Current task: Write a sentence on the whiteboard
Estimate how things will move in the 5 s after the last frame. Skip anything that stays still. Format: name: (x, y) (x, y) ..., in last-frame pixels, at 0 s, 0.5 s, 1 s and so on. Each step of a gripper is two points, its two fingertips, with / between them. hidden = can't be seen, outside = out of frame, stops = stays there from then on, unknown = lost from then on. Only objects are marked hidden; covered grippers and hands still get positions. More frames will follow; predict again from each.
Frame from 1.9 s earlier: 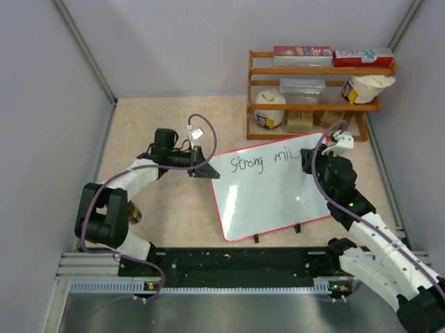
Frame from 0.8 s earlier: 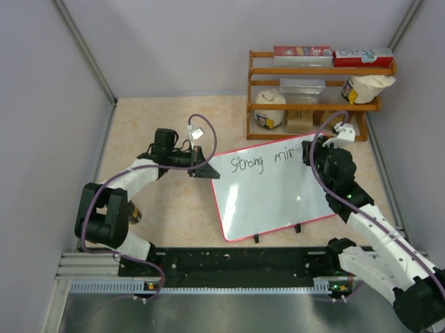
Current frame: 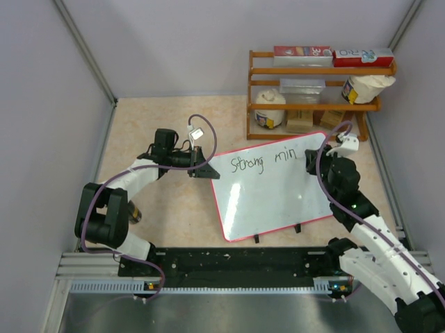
white marker pen: (307, 153) (309, 146) (314, 146) (311, 146) (310, 147) (310, 151) (311, 148) (313, 142) (313, 138) (311, 140) (311, 146)
robot's right gripper: (309, 150)/(310, 150) (311, 143)/(312, 144) (316, 142)/(317, 142) (312, 143)/(313, 143) (309, 144)/(311, 144) (311, 150)/(312, 150) (312, 145)/(313, 146) (314, 140)/(316, 141) (315, 133)/(316, 134) (312, 135)/(314, 135) (312, 145)/(313, 145)

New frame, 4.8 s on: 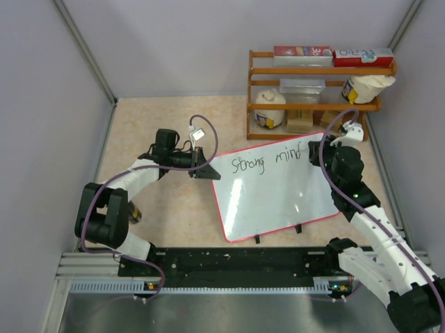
white marker pen: (311, 145) (312, 148) (313, 152) (316, 150) (320, 146) (318, 154) (309, 168) (299, 171) (285, 173) (272, 175) (263, 176)
robot's left gripper: (220, 178)/(220, 178) (220, 178)/(220, 178) (220, 178)/(220, 178) (220, 178)/(220, 178) (213, 177)/(221, 181) (181, 163)/(200, 168) (181, 183)/(197, 183) (188, 184)/(204, 185) (197, 186)/(211, 187) (211, 182)/(220, 185) (222, 183)/(225, 185)
robot's right gripper: (312, 142)/(313, 142) (313, 148)/(314, 148) (313, 149)/(314, 149) (324, 139)/(325, 139) (321, 141)/(322, 141) (320, 149)/(321, 149) (309, 169)/(310, 169) (299, 167)/(300, 166) (290, 167)/(291, 166) (272, 171)/(273, 171) (262, 173)/(263, 173)

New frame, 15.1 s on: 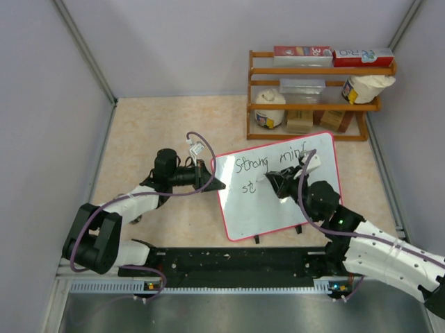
robot's right gripper: (268, 173)/(269, 172) (267, 174)/(268, 173) (269, 178)/(270, 178) (268, 180)/(269, 180) (270, 176)/(271, 176) (272, 174)/(273, 173) (273, 175)/(274, 175) (275, 173)/(276, 173) (273, 174)/(274, 174) (272, 176)/(273, 176) (275, 180)/(276, 180)

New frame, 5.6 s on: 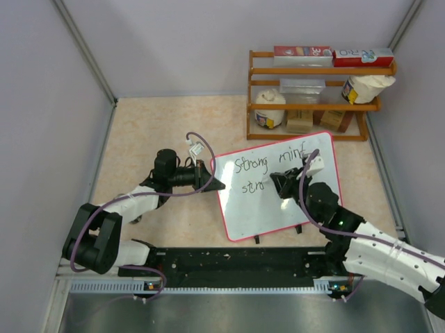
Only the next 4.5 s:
white marker pen: (272, 176) (274, 175) (277, 177) (277, 181) (277, 181) (276, 177) (280, 176) (280, 179) (283, 178) (285, 173)
robot's right gripper: (273, 174)/(274, 173) (278, 171)/(279, 171) (277, 173)/(278, 172) (278, 178)/(279, 178) (278, 178)/(279, 178) (277, 174)/(278, 174) (281, 171)/(282, 171) (281, 177)/(283, 177) (285, 175)/(286, 175) (286, 170)/(287, 170)

